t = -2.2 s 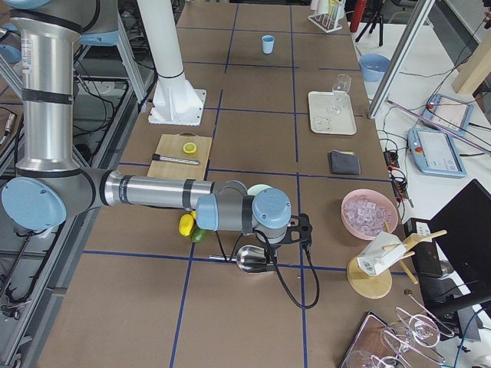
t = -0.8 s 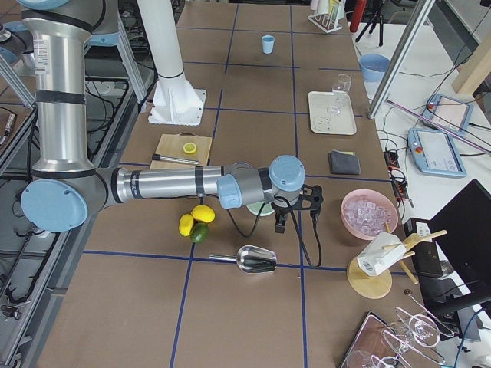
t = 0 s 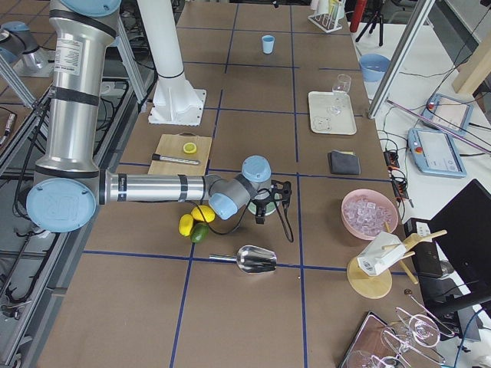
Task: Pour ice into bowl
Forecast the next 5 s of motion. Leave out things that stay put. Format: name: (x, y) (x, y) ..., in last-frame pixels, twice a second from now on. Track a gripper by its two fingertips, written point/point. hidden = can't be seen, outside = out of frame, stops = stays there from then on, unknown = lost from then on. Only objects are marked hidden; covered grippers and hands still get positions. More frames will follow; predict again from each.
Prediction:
pale green bowl: (261, 200) (261, 198) (262, 197) (270, 164) (279, 124) (278, 90) (272, 83) (268, 82) (266, 83) stops
robot's left gripper: (280, 2)/(277, 8) (280, 4)/(277, 10) (280, 4)/(277, 10) (277, 6)/(273, 12) (267, 18)/(264, 24) (261, 30)/(260, 36) (262, 34)/(262, 41) (268, 38)/(268, 46) (270, 40)/(270, 48) (271, 42)/(271, 48) (273, 38)/(273, 43)
robot's right gripper: (264, 199)/(262, 220) (258, 211)/(257, 227) (258, 209)/(258, 211) (264, 181)/(264, 183) (276, 131)/(276, 133) (271, 97)/(271, 98) (265, 89)/(265, 90) (262, 91)/(262, 91) stops

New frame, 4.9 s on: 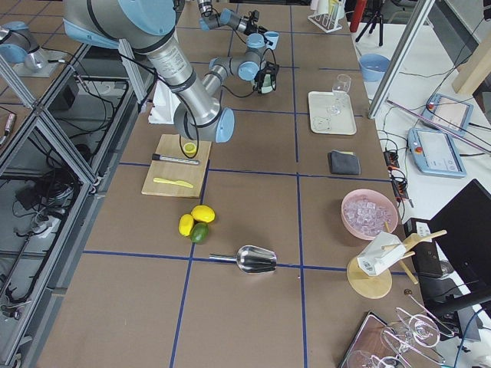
light blue cup: (271, 41) (272, 45) (273, 50) (272, 53) (270, 54) stops
robot's left gripper: (273, 39)/(273, 45) (274, 38)/(273, 44) (276, 46)/(274, 51) (277, 54)/(274, 62) (276, 50)/(273, 61) (273, 50)/(270, 62) (273, 50)/(270, 60) (272, 49)/(270, 58) (272, 48)/(271, 55) stops
robot's right gripper: (260, 92)/(260, 93) (263, 86)/(260, 92) (267, 88)/(262, 102) (262, 102)/(257, 117) stops

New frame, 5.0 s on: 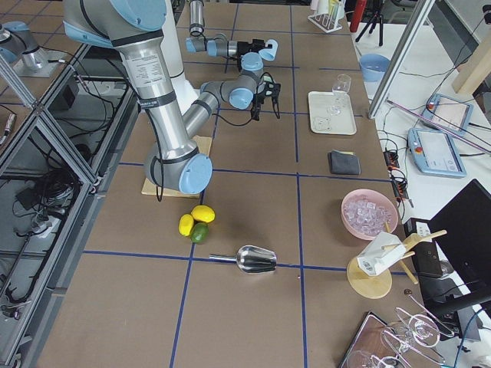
light blue cup: (268, 51) (267, 48) (266, 47) (265, 48) (265, 46) (266, 39) (268, 33) (268, 32) (270, 29) stops
robot's left gripper: (272, 47)/(271, 54) (272, 42)/(271, 50) (271, 44)/(268, 52) (271, 46)/(266, 56) (271, 44)/(265, 55) (272, 37)/(267, 48) (272, 32)/(268, 41) (271, 31)/(269, 38) (273, 26)/(272, 32) stops
robot's right gripper: (261, 104)/(257, 120) (261, 104)/(257, 119) (262, 103)/(257, 119) (261, 103)/(257, 118) (262, 102)/(258, 117) (264, 95)/(260, 110) (264, 91)/(259, 105) (261, 90)/(257, 104) (261, 87)/(257, 101) (263, 82)/(259, 95) (263, 86)/(259, 98)

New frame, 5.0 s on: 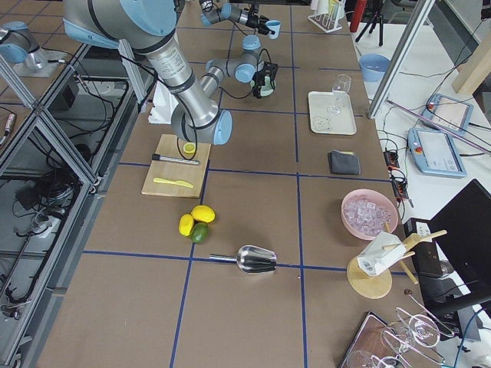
pale green bowl: (265, 85) (266, 84) (267, 83) (270, 81) (272, 79) (275, 78) (274, 89) (273, 101) (271, 124) (267, 151) (263, 180)
light blue cup: (273, 29) (273, 32) (273, 35) (272, 38) (271, 41) stops
robot's left gripper: (275, 27)/(275, 33) (275, 29)/(275, 36) (275, 34)/(275, 40) (273, 39)/(272, 45) (271, 39)/(271, 46) (271, 37)/(270, 46) (271, 30)/(269, 39) (277, 21)/(274, 31) (287, 7)/(283, 20) outside/(295, 9) outside
robot's right gripper: (263, 86)/(259, 98) (263, 91)/(261, 97) (263, 92)/(263, 92) (267, 87)/(266, 87) (268, 86)/(268, 87) (269, 88)/(269, 89) (270, 97)/(270, 98) (270, 112)/(270, 113) (272, 136)/(272, 137) (268, 163)/(268, 164) (263, 198)/(263, 199)

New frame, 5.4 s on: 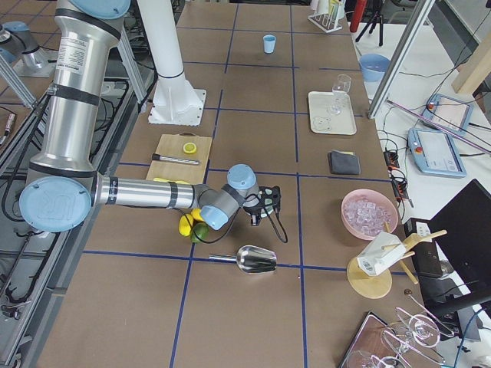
robot's left gripper: outside outside outside/(296, 0) outside outside/(277, 0) stops
robot's right gripper: (260, 216)/(260, 218) (259, 218)/(259, 233) (259, 224)/(263, 246) (252, 220)/(256, 245) (247, 228)/(248, 255) stops

